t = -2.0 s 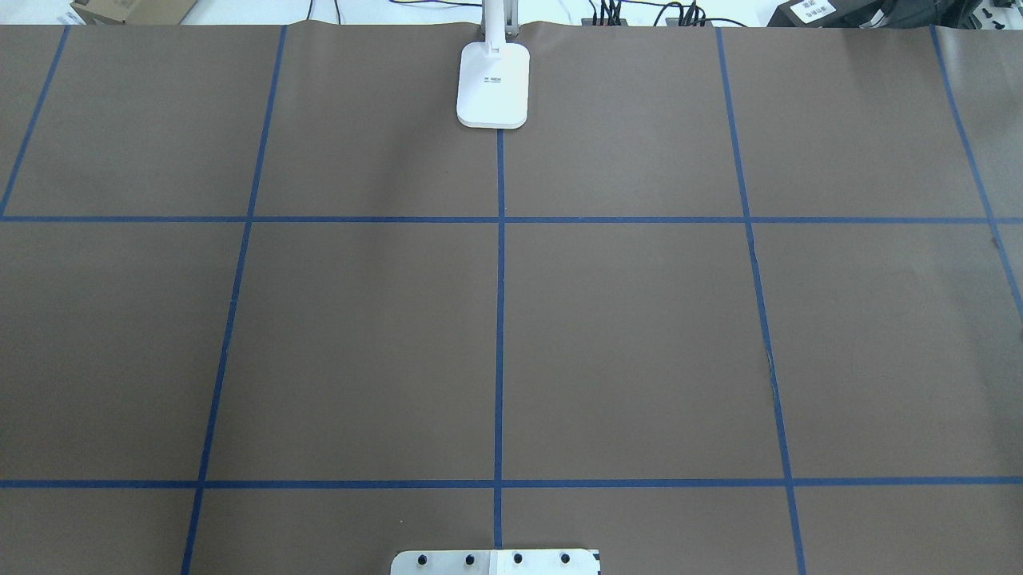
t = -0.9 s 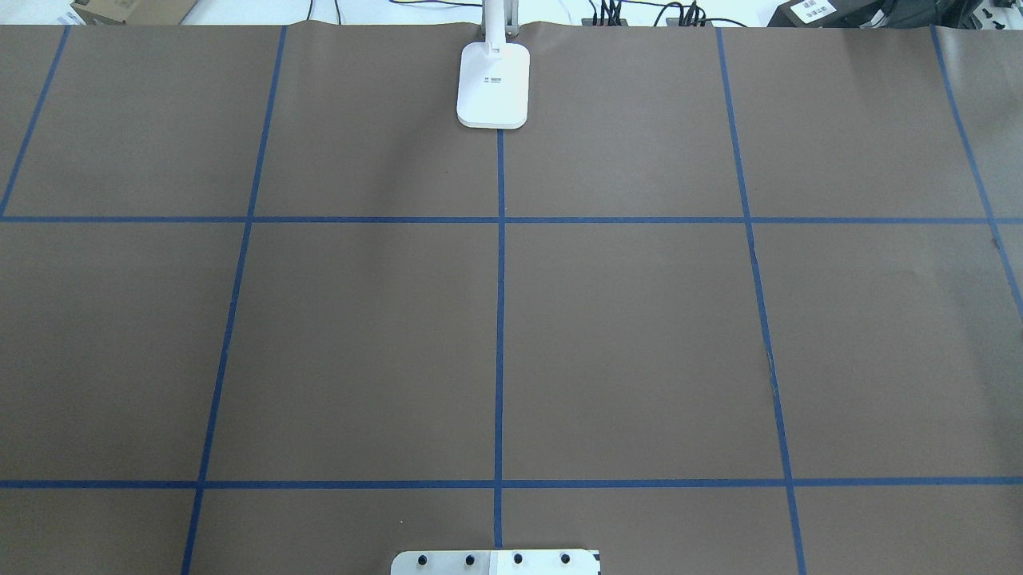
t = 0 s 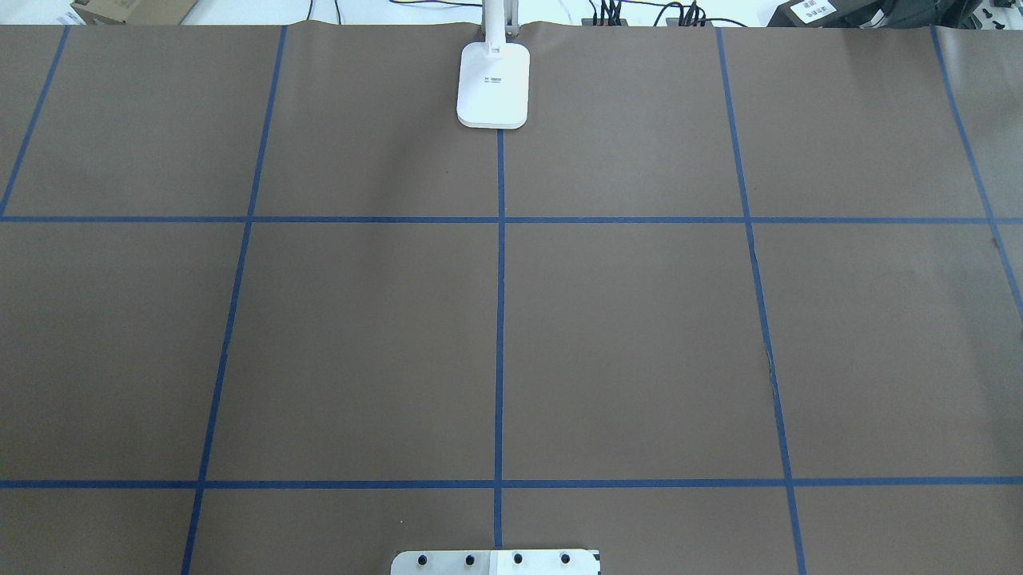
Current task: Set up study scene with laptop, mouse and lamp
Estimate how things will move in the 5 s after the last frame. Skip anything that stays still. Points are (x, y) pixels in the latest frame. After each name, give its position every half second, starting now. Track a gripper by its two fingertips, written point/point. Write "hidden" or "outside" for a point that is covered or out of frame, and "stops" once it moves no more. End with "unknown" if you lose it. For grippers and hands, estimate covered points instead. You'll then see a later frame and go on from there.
gray laptop: hidden hidden hidden hidden hidden hidden (67, 166) (200, 153) (297, 159) (361, 171) (425, 184)
robot's left gripper: outside outside outside outside outside outside outside (84, 14)/(86, 11) (235, 48)/(236, 45) (344, 73)/(345, 70) (408, 90)/(408, 87)

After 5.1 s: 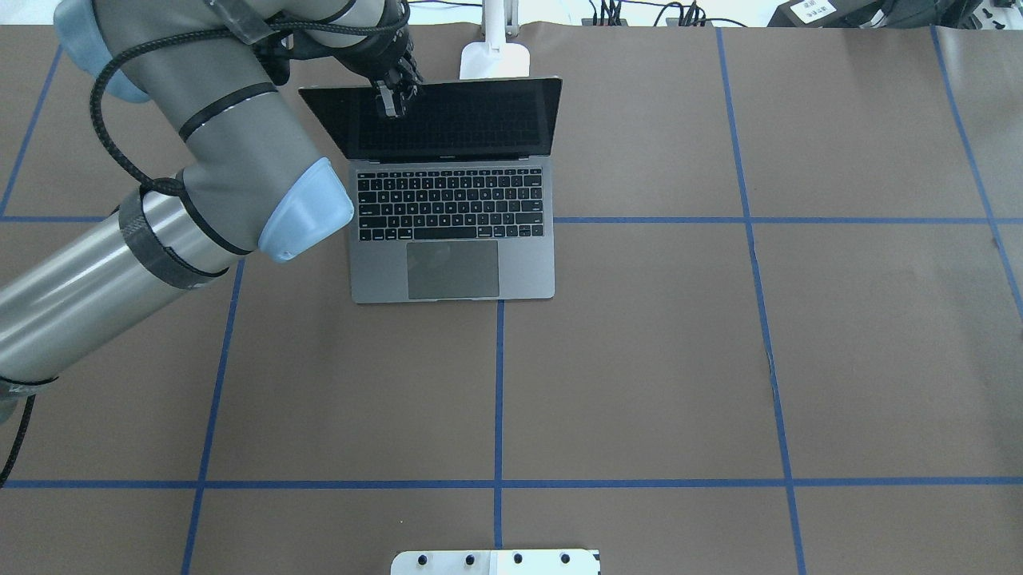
gray laptop: (441, 187) (458, 188) (475, 188) stops
robot's left gripper: (419, 91)/(419, 88) (459, 102)/(459, 99) (467, 106)/(467, 103) (465, 107)/(465, 104) (457, 124)/(456, 99) (459, 139)/(458, 68) (369, 176)/(391, 106) (253, 222)/(304, 176) (130, 245)/(200, 233) outside/(18, 238) outside

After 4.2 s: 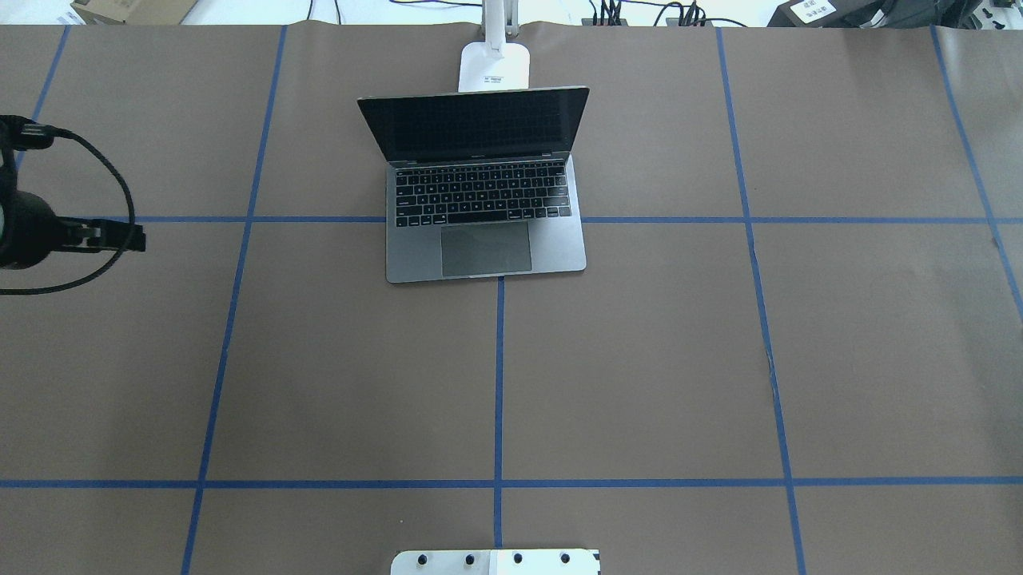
robot's left gripper: (69, 241)/(143, 242) outside outside outside outside outside outside stops

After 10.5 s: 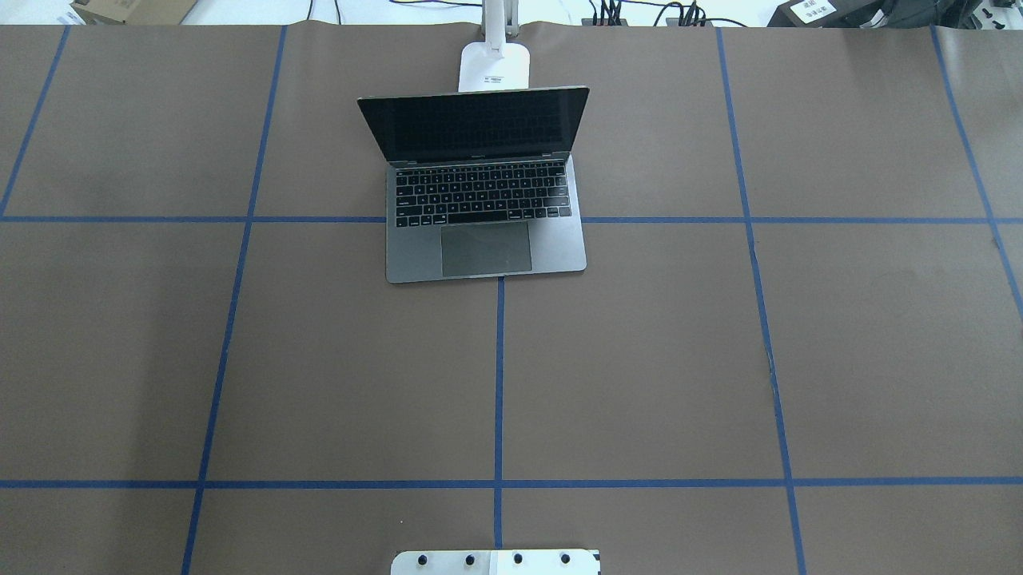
black mouse pad: hidden hidden hidden hidden (889, 226) (792, 227) (731, 246) (714, 247) (715, 242) stops
robot's right gripper: outside outside outside outside (936, 200)/(936, 200) (813, 192)/(813, 192) (747, 207)/(748, 207) (716, 206)/(716, 207) (731, 196)/(731, 196) (729, 189)/(730, 190) (731, 187)/(731, 188)

